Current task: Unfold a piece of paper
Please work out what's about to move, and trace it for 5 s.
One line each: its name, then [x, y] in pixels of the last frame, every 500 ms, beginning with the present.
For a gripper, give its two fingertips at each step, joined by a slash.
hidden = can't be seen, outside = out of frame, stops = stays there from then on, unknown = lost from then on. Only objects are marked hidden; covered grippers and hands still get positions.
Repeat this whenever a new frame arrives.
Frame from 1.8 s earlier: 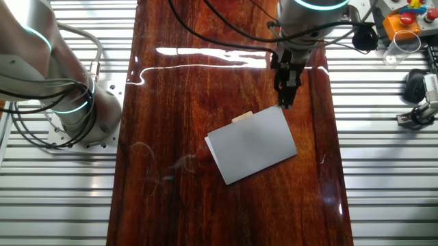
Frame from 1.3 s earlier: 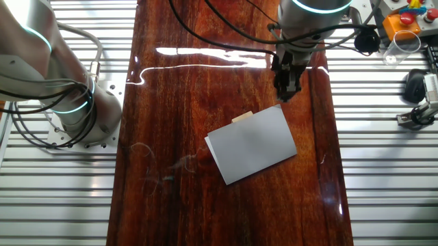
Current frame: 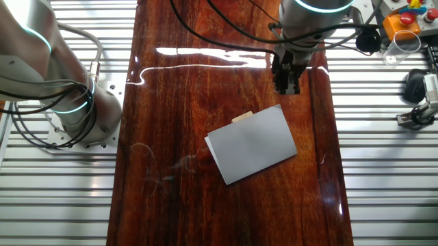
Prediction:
gripper: [279, 89]/[279, 89] [279, 89]/[279, 89] [279, 89]/[279, 89] [279, 89]/[279, 89] [279, 89]/[279, 89] [278, 89]/[278, 89] [278, 91]/[278, 91] [276, 104]/[276, 104] [276, 105]/[276, 105] [276, 105]/[276, 105] [269, 101]/[269, 101]

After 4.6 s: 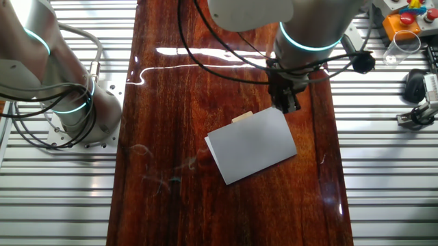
white sheet of paper: [252, 144] [252, 144] [252, 144] [252, 145] [253, 146] [254, 147] [254, 147] [256, 151] [259, 155] stops
gripper: [276, 105]/[276, 105] [269, 101]/[269, 101] [265, 102]/[265, 102] [266, 108]/[266, 108] [266, 121]/[266, 121] [271, 136]/[271, 136] [271, 138]/[271, 138] [273, 144]/[273, 144] [276, 170]/[276, 170] [278, 175]/[278, 175] [278, 174]/[278, 174]

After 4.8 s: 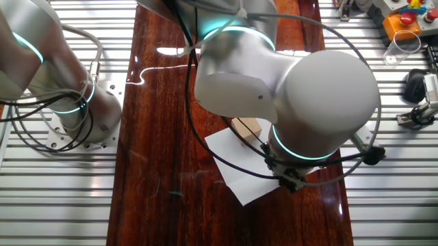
white sheet of paper: [260, 156] [262, 161] [264, 165] [265, 168] stops
gripper: [277, 174]/[277, 174] [277, 178]/[277, 178] [276, 185]/[276, 185] stops

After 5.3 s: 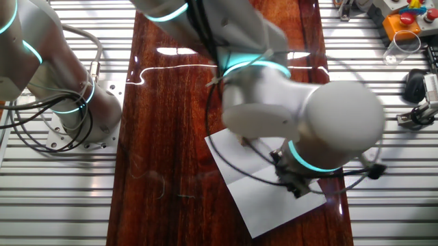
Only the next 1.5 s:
gripper: [284, 179]/[284, 179] [301, 166]/[301, 166] stops

